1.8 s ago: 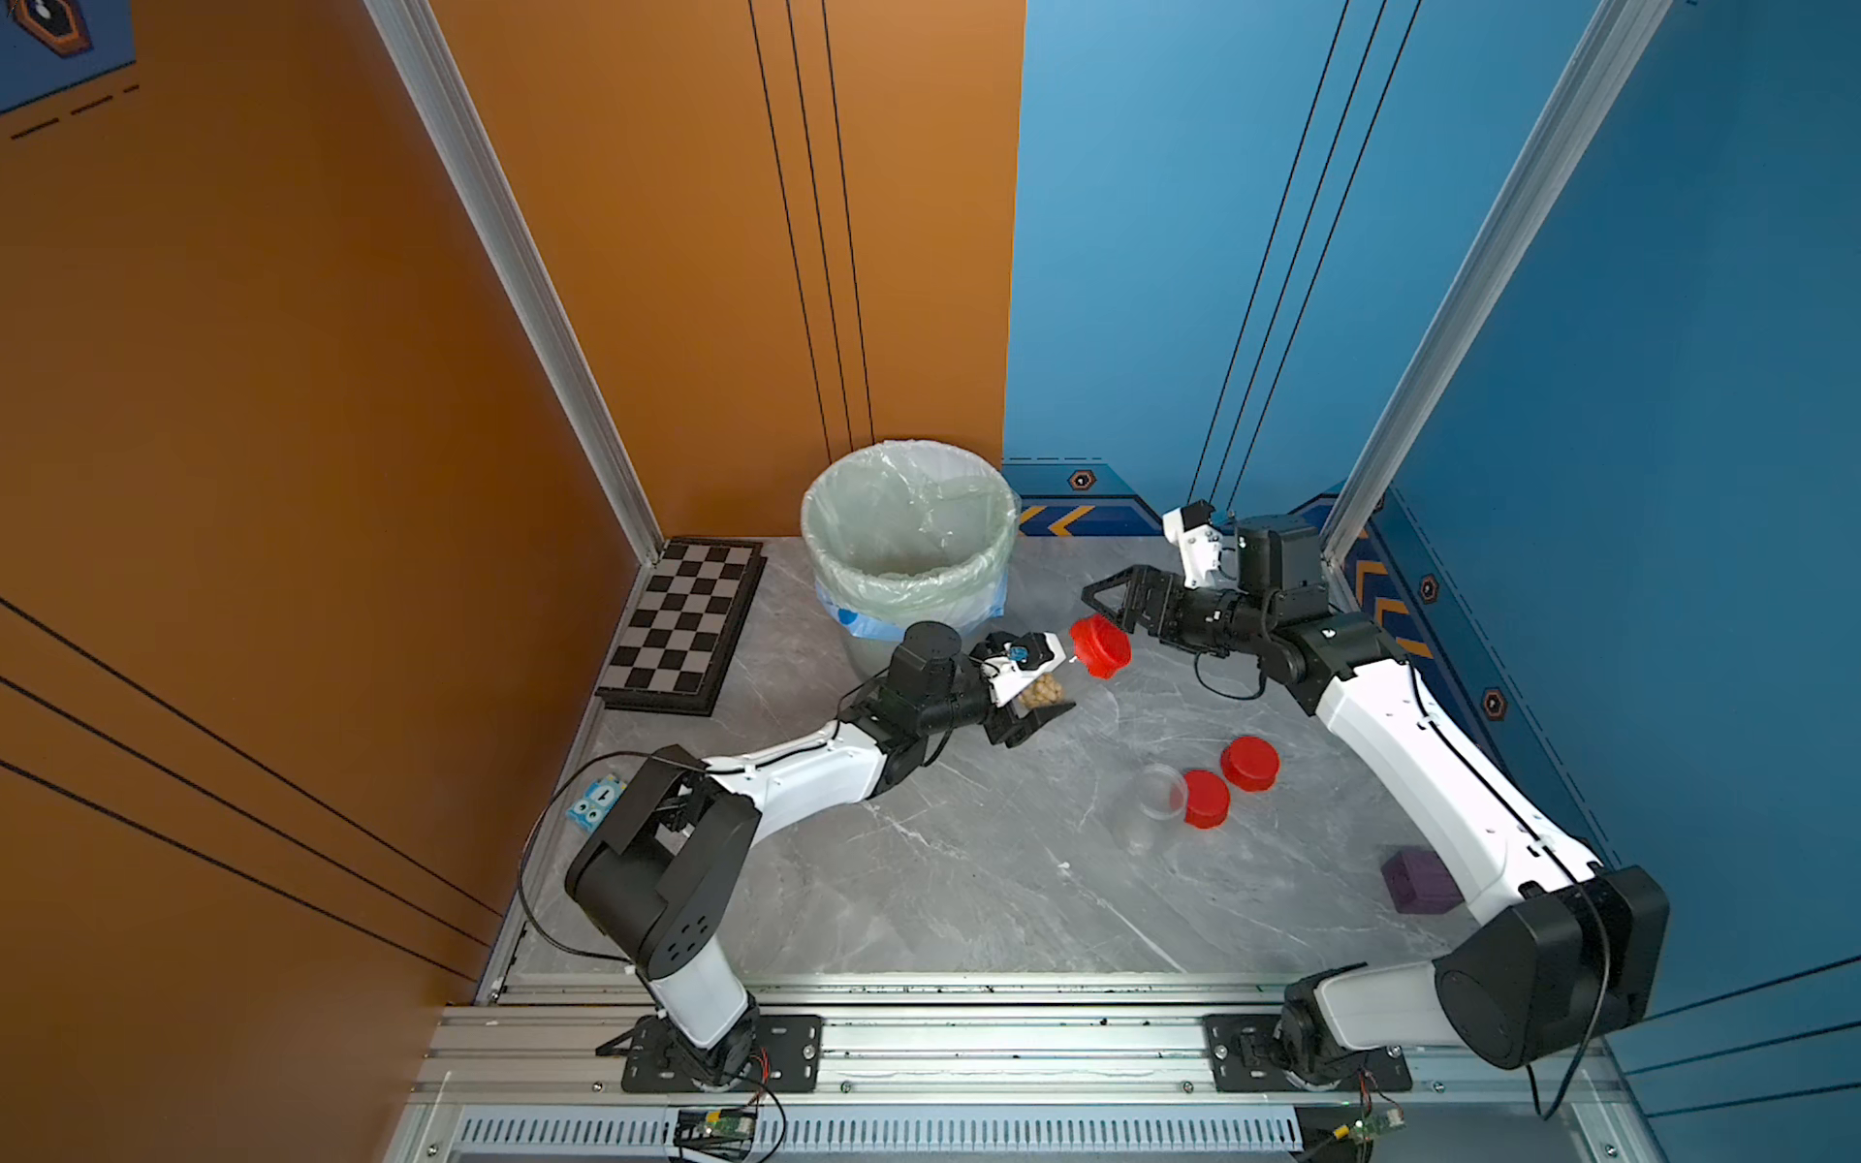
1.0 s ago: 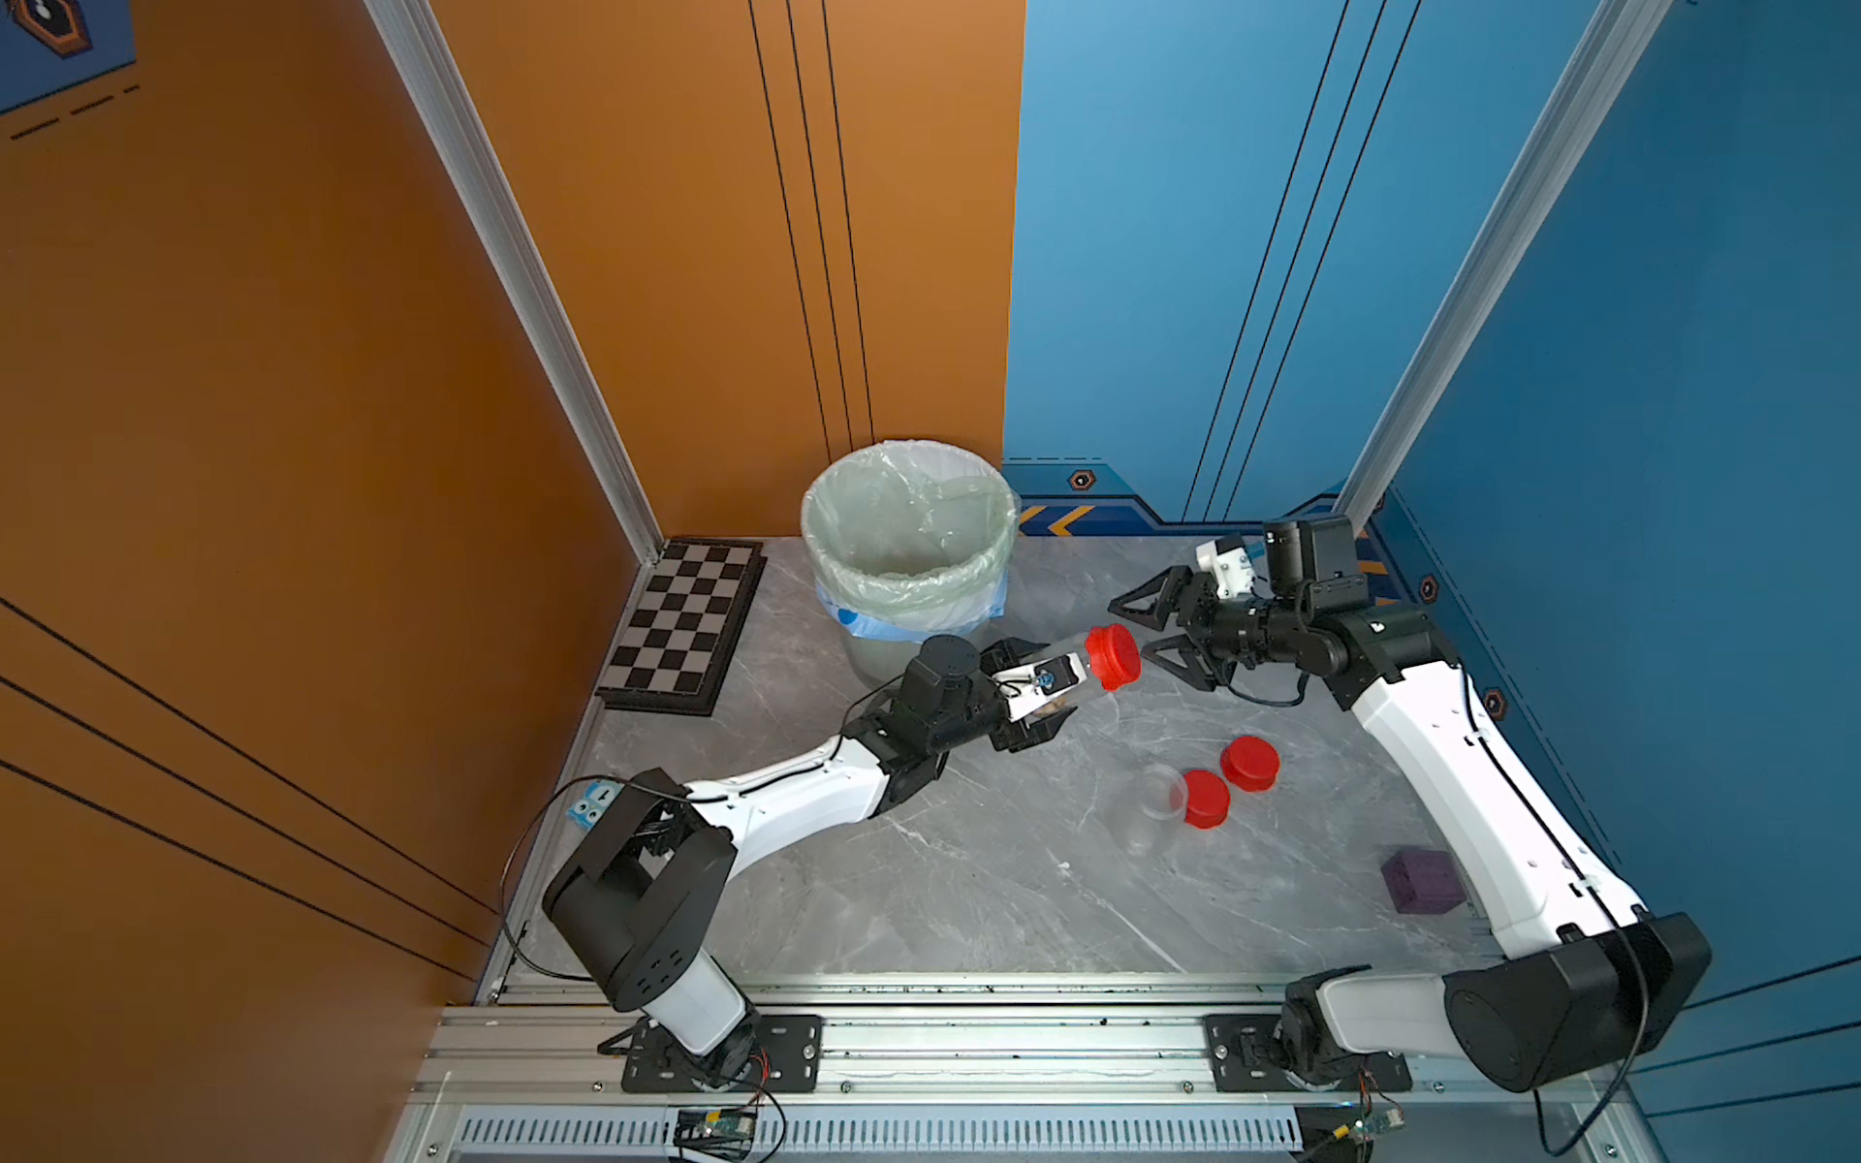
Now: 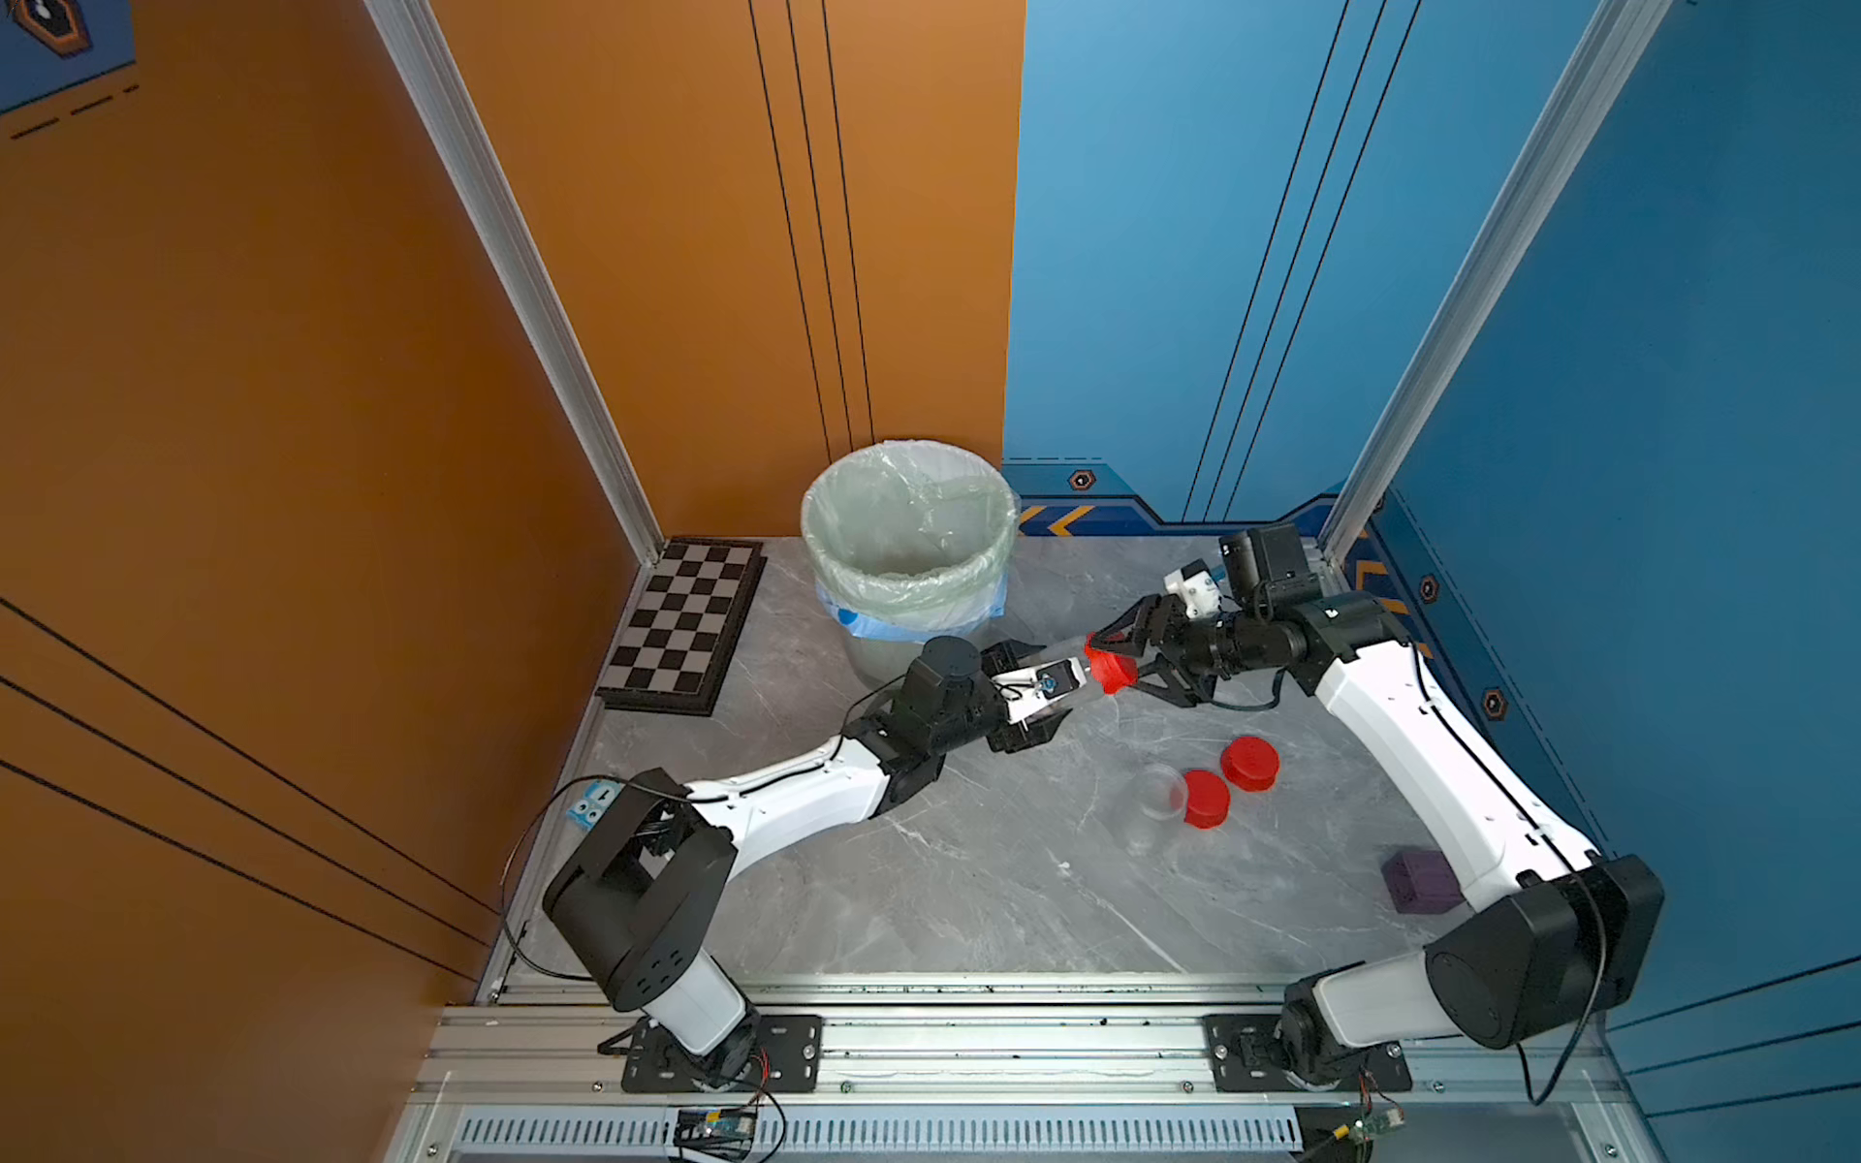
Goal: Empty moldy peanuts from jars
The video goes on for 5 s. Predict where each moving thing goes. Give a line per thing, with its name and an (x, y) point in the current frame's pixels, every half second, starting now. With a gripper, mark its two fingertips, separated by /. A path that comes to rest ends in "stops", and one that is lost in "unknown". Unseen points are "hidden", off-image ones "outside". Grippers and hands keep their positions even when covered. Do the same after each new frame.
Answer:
red jar lid: (1108, 663) (1102, 645) (1098, 640) (1095, 636) (1089, 641) stops
robot's right gripper: (1094, 643)/(1124, 678) (1086, 634)/(1114, 657) (1087, 642)/(1106, 634) (1088, 640)/(1102, 628) (1078, 650)/(1095, 631) (1066, 667)/(1088, 638) (1072, 680)/(1097, 649) (1132, 613)/(1159, 606) (1121, 581)/(1145, 630) (1086, 588)/(1112, 639) (1072, 601)/(1103, 651)

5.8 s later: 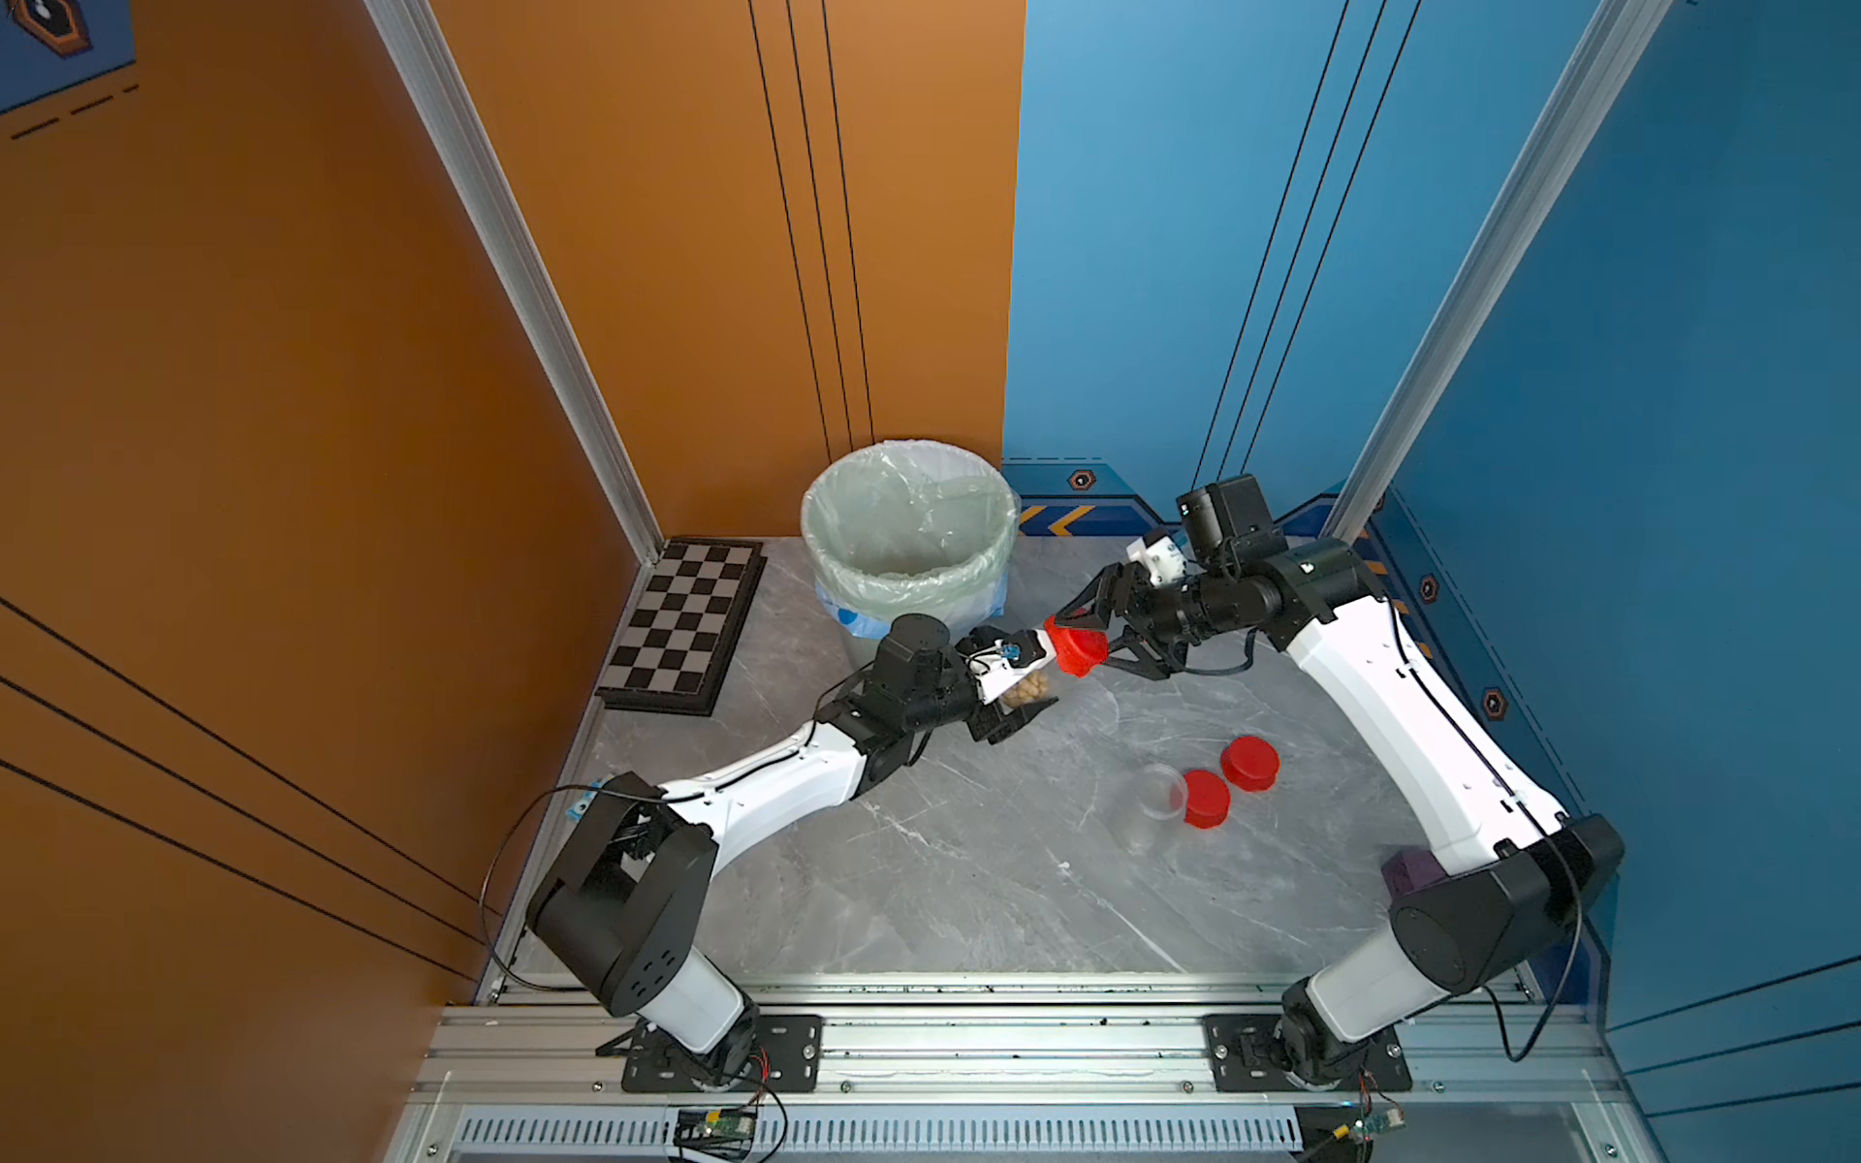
clear plastic peanut jar: (1044, 672) (1044, 672) (1047, 672) (1048, 675) (1050, 669) (1046, 662) (1039, 658) (1029, 652) (1024, 648) (984, 591) (936, 510)
red jar lid: (1076, 645) (1076, 645) (1079, 640) (1104, 623) (1160, 620) (1196, 659) (1206, 690) stops
robot's left gripper: (1030, 645)/(1055, 700) (1033, 647)/(1057, 703) (1042, 648)/(1064, 706) (1042, 652)/(1063, 711) (1038, 651)/(1059, 709) (1032, 643)/(1055, 701) (1026, 643)/(1050, 700) (1019, 643)/(1044, 699) (1005, 633)/(1031, 689) (987, 596)/(1016, 654) (899, 477)/(939, 533)
robot's right gripper: (1057, 621)/(1092, 656) (1056, 636)/(1093, 648) (1068, 650)/(1096, 634) (1095, 633)/(1119, 613) (1151, 609)/(1183, 605) (1183, 652)/(1222, 661) (1187, 685)/(1229, 695) (1190, 687)/(1232, 697) (1186, 700)/(1236, 711) (1193, 674)/(1255, 686) (1205, 652)/(1266, 667)

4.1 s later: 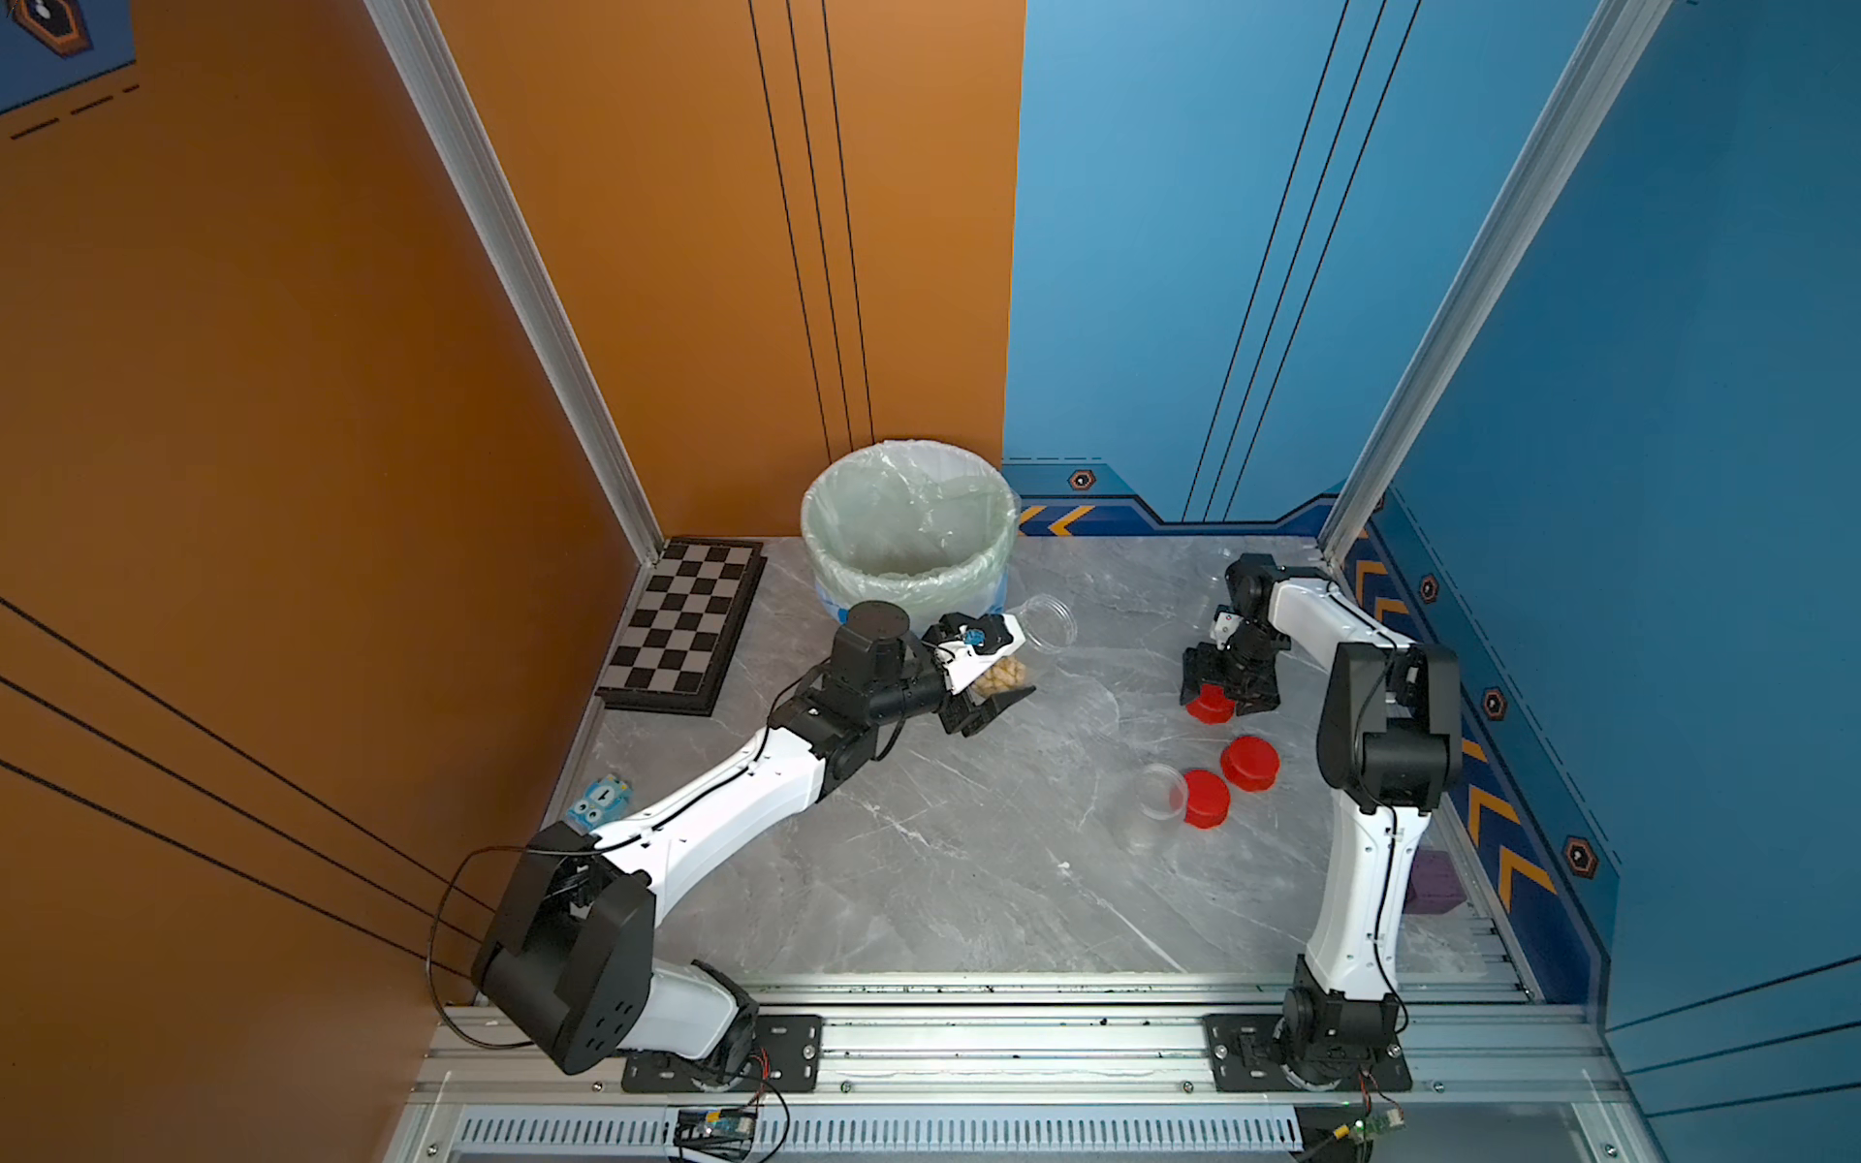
clear plastic peanut jar: (1024, 648) (974, 576) (928, 488) (937, 516) (944, 530) (949, 541) (952, 548) (957, 519) (970, 459) (1007, 476) (1023, 521)
robot's left gripper: (1004, 631)/(1030, 688) (972, 577)/(1002, 634) (892, 467)/(931, 523) (877, 478)/(905, 534) (876, 474)/(888, 531) (878, 461)/(872, 519) (904, 461)/(881, 514) (899, 457)/(874, 510) (904, 404)/(902, 466) (959, 447)/(987, 514) (1006, 562)/(1037, 618)
robot's right gripper: (1184, 701)/(1237, 712) (1198, 661)/(1260, 673) (1207, 650)/(1269, 665) (1205, 671)/(1266, 687) (1204, 684)/(1265, 700) (1199, 683)/(1259, 698) (1196, 683)/(1254, 699) (1194, 683)/(1252, 699) (1188, 667)/(1245, 682) (1159, 593)/(1204, 603) (1066, 611)/(1091, 597)

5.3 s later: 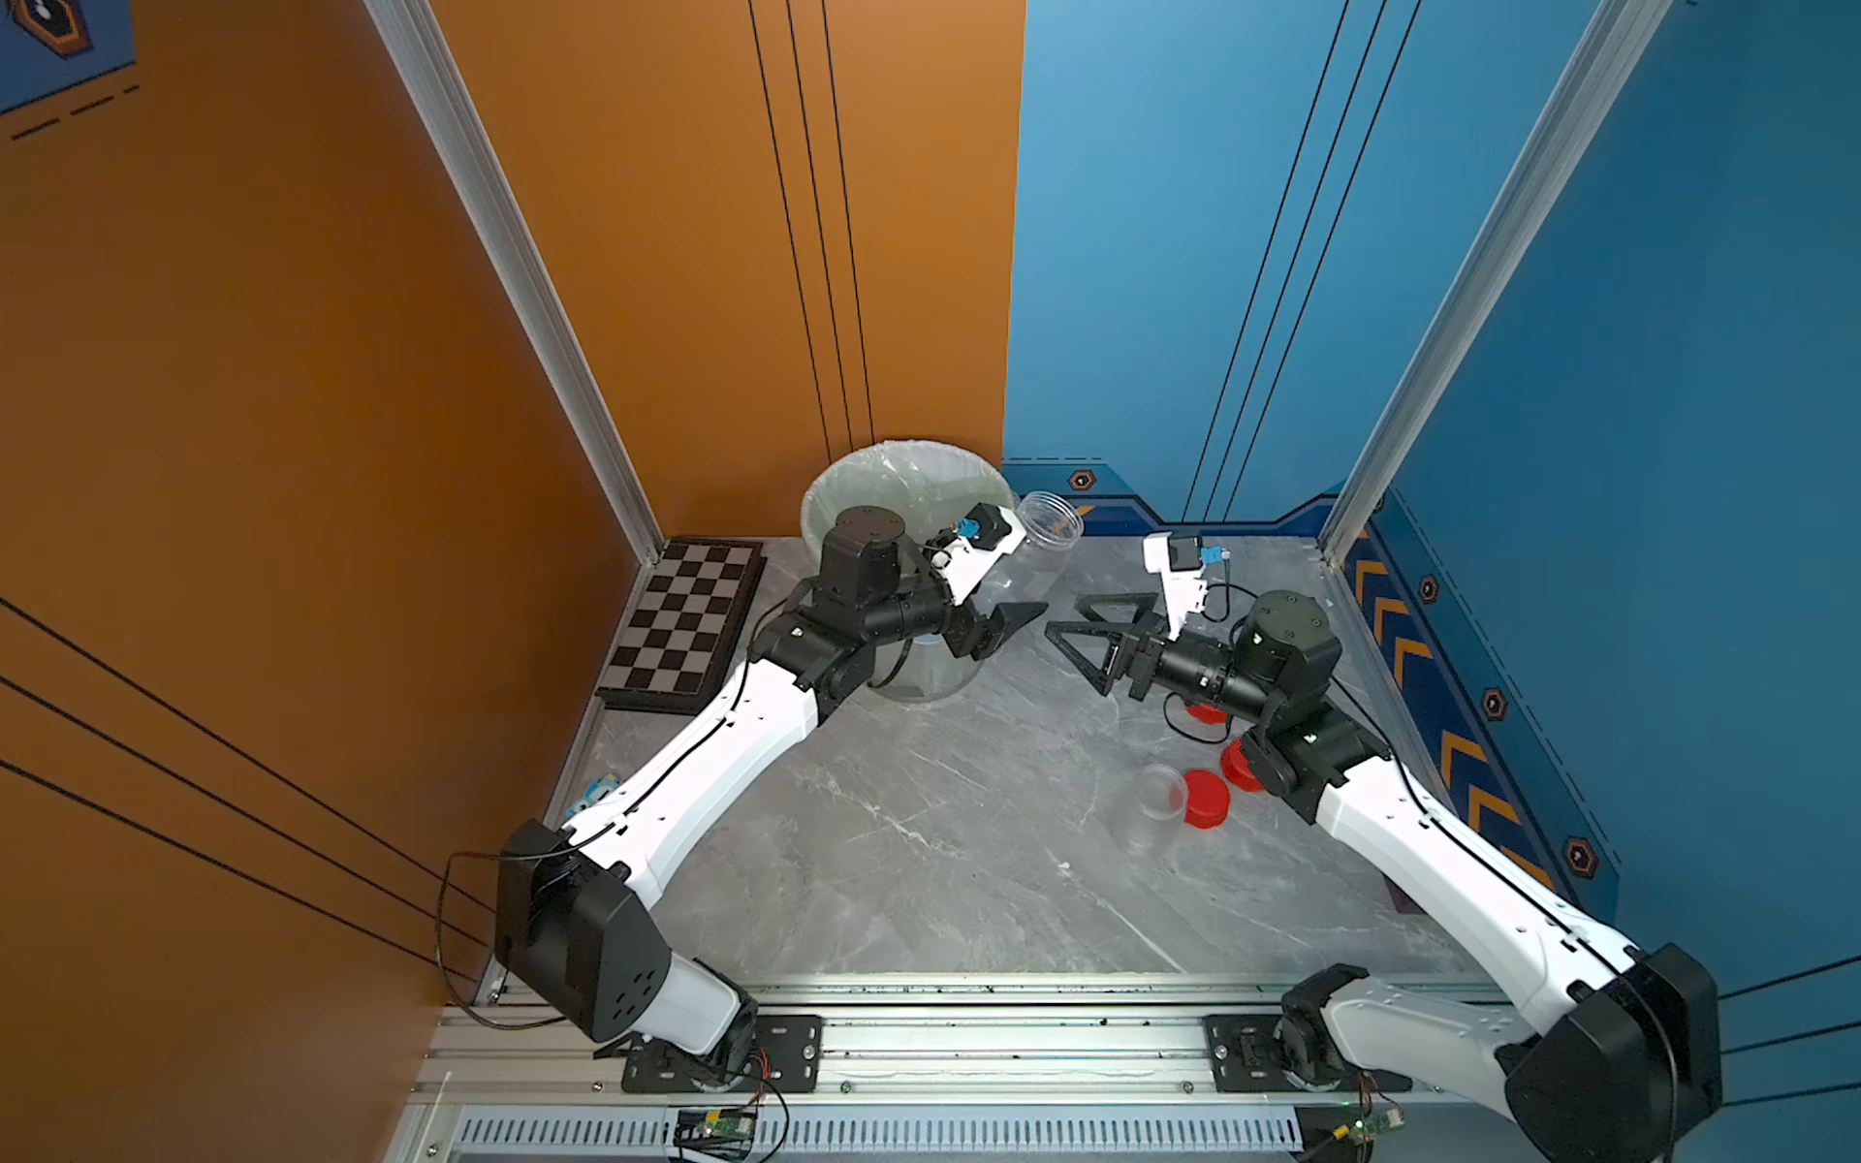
clear plastic peanut jar: (1029, 552) (1027, 567) (1029, 567) (1033, 574) (1035, 579) (1038, 593) (1035, 602) (1035, 631) (965, 715) (858, 765) (788, 739)
robot's left gripper: (1010, 553)/(1043, 606) (1008, 572)/(1041, 623) (1011, 574)/(1043, 626) (1022, 585)/(1053, 636) (1023, 586)/(1054, 636) (1013, 617)/(1045, 675) (978, 620)/(1020, 685) (899, 627)/(960, 684) (826, 622)/(908, 661) (761, 627)/(856, 651) (743, 634)/(841, 655)
robot's right gripper: (1050, 626)/(1077, 602) (1041, 618)/(1070, 595) (1024, 605)/(1054, 583) (1012, 597)/(1040, 575) (1006, 592)/(1031, 571) (999, 602)/(1026, 581) (1001, 611)/(1031, 590) (1011, 650)/(1049, 625) (942, 741)/(980, 699) (834, 785)/(870, 741) (774, 766)/(813, 726)

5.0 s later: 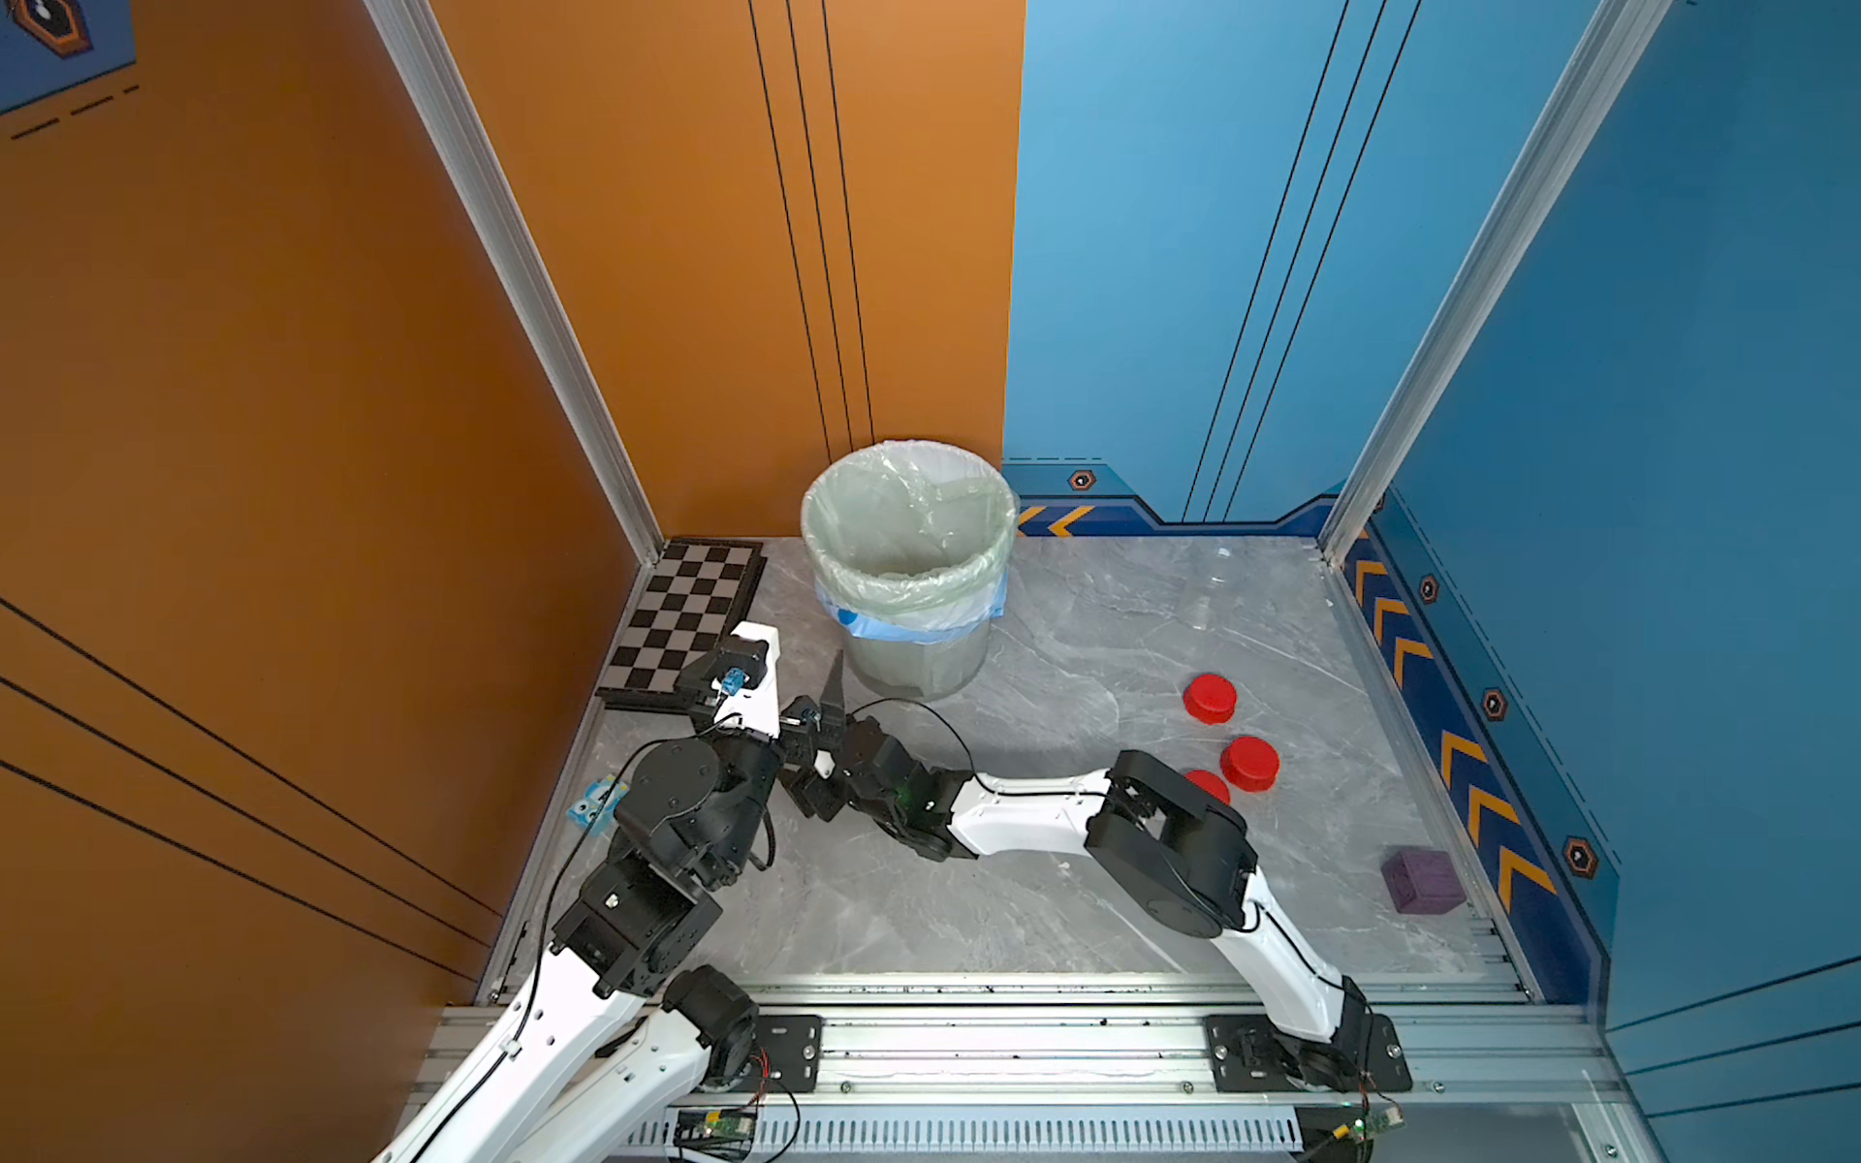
robot's left gripper: (743, 634)/(841, 655) (744, 635)/(841, 655) (751, 635)/(847, 657) (758, 634)/(853, 659) (761, 634)/(856, 660) (764, 635)/(858, 661) (770, 635)/(862, 661) (773, 635)/(865, 662) (775, 635)/(866, 660) (736, 627)/(826, 638) (687, 663)/(770, 661)
robot's right gripper: (774, 766)/(813, 726) (757, 743)/(799, 710) (750, 735)/(793, 706) (754, 738)/(800, 709) (755, 757)/(803, 723) (762, 775)/(813, 738) (766, 782)/(818, 740) (760, 766)/(815, 720) (820, 747)/(882, 697) (1055, 627)/(1133, 607) (1193, 636)/(1280, 638)

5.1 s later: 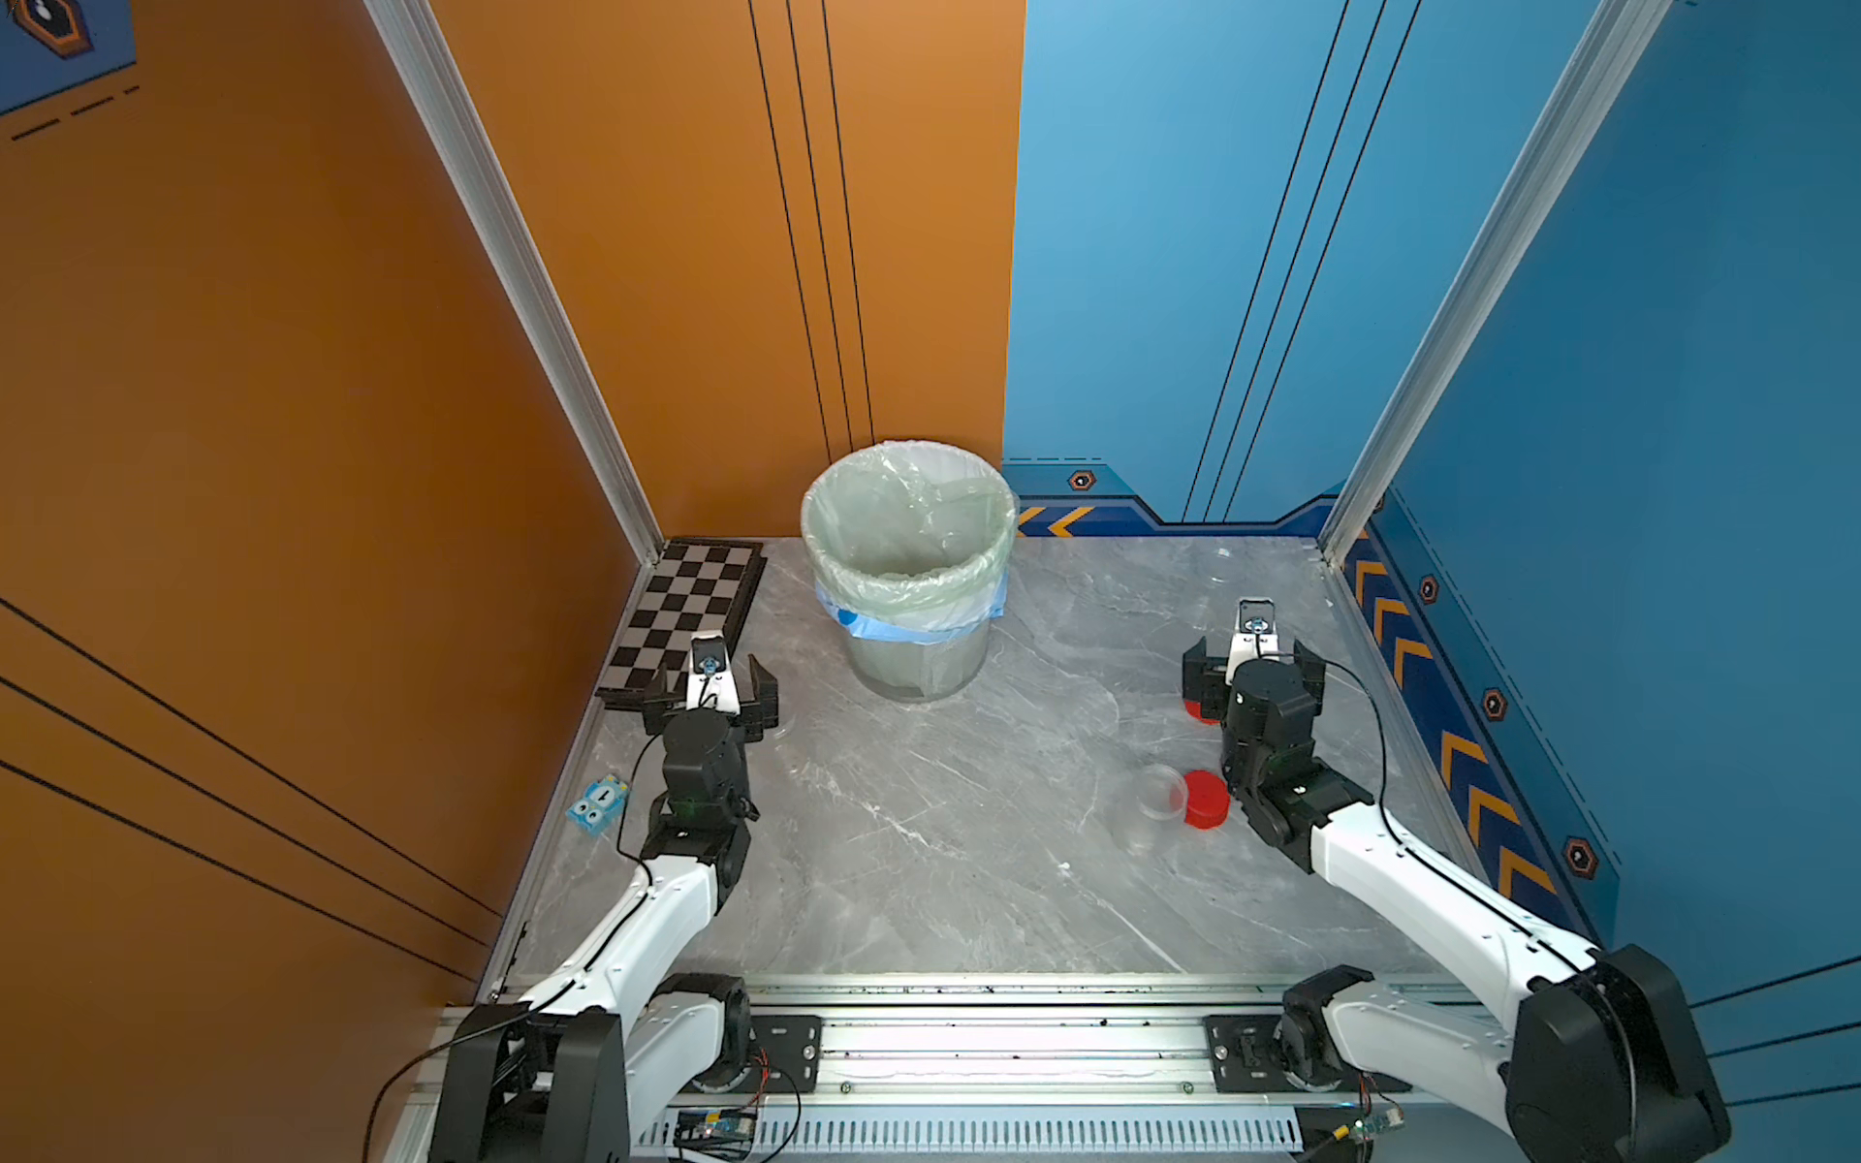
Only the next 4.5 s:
robot's left gripper: (667, 666)/(751, 659) (615, 678)/(698, 654) (611, 703)/(690, 677) (653, 682)/(732, 666) (668, 691)/(745, 675) (669, 691)/(746, 675) (669, 690)/(748, 673) (685, 696)/(768, 681) (709, 739)/(791, 728) (711, 767)/(791, 758)
robot's right gripper: (1206, 640)/(1293, 644) (1226, 665)/(1312, 674) (1220, 671)/(1305, 680) (1221, 673)/(1305, 682) (1214, 675)/(1296, 683) (1210, 675)/(1292, 682) (1206, 671)/(1289, 677) (1198, 660)/(1279, 663) stops

